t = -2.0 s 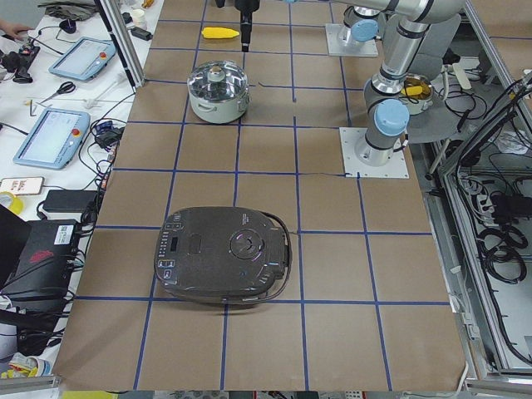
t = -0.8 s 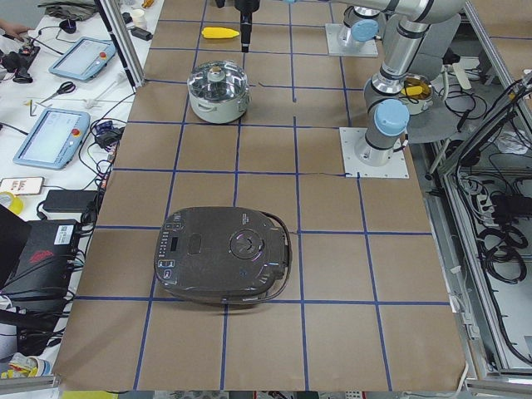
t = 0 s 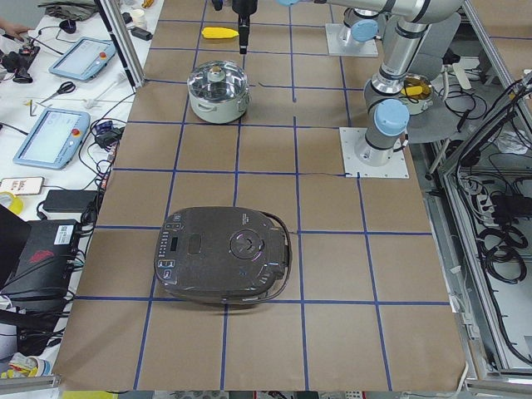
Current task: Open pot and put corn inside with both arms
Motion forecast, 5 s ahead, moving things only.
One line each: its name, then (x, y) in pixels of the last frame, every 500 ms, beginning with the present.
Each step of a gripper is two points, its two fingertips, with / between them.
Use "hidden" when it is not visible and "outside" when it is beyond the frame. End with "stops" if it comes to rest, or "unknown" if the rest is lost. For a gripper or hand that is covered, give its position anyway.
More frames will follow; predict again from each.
glass pot lid: (218, 80) (218, 80) (218, 80) (218, 80) (218, 80) (218, 80) (218, 80) (217, 80) (215, 88) (212, 104) (210, 126)
right gripper: (243, 54)/(244, 47) (236, 53)/(236, 45) (222, 60)/(223, 52) (212, 66)/(212, 59) (210, 70)/(211, 63) (211, 75)/(212, 67) (213, 80)/(214, 72) (213, 79)/(214, 72) (211, 86)/(212, 80) (207, 102)/(208, 96) (205, 125)/(206, 118)

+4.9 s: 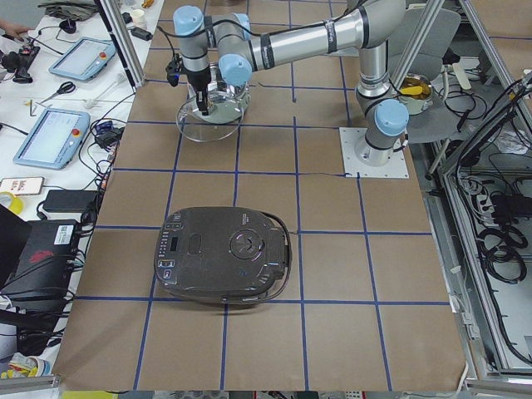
glass pot lid: (209, 117) (213, 152) (217, 160) (221, 168) stops
yellow corn cob: hidden (220, 33) (220, 33) (220, 33) (220, 33) (220, 33) (214, 30) (211, 33) (218, 58) (222, 72) (221, 88)
left gripper: outside outside outside (221, 18)/(221, 12) (223, 36)/(223, 29) (222, 36)/(222, 30) (217, 33)/(217, 28) (214, 37)/(214, 32) (222, 62)/(222, 57) (226, 64)/(226, 57) (227, 45)/(227, 38)
right gripper: (205, 115)/(205, 108) (207, 152)/(208, 145) (212, 160)/(212, 153) (216, 166)/(216, 158) (215, 153)/(216, 144) (227, 94)/(228, 86) (240, 67)/(240, 59) (249, 58)/(249, 50) stops

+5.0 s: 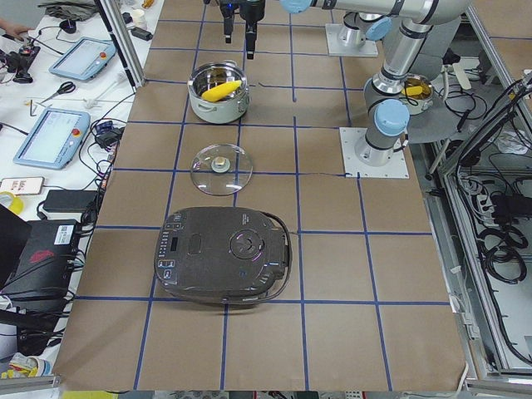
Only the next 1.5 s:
left gripper: (228, 43)/(228, 37) (227, 33)/(227, 27) (226, 23)/(226, 17) (226, 17)/(226, 12)

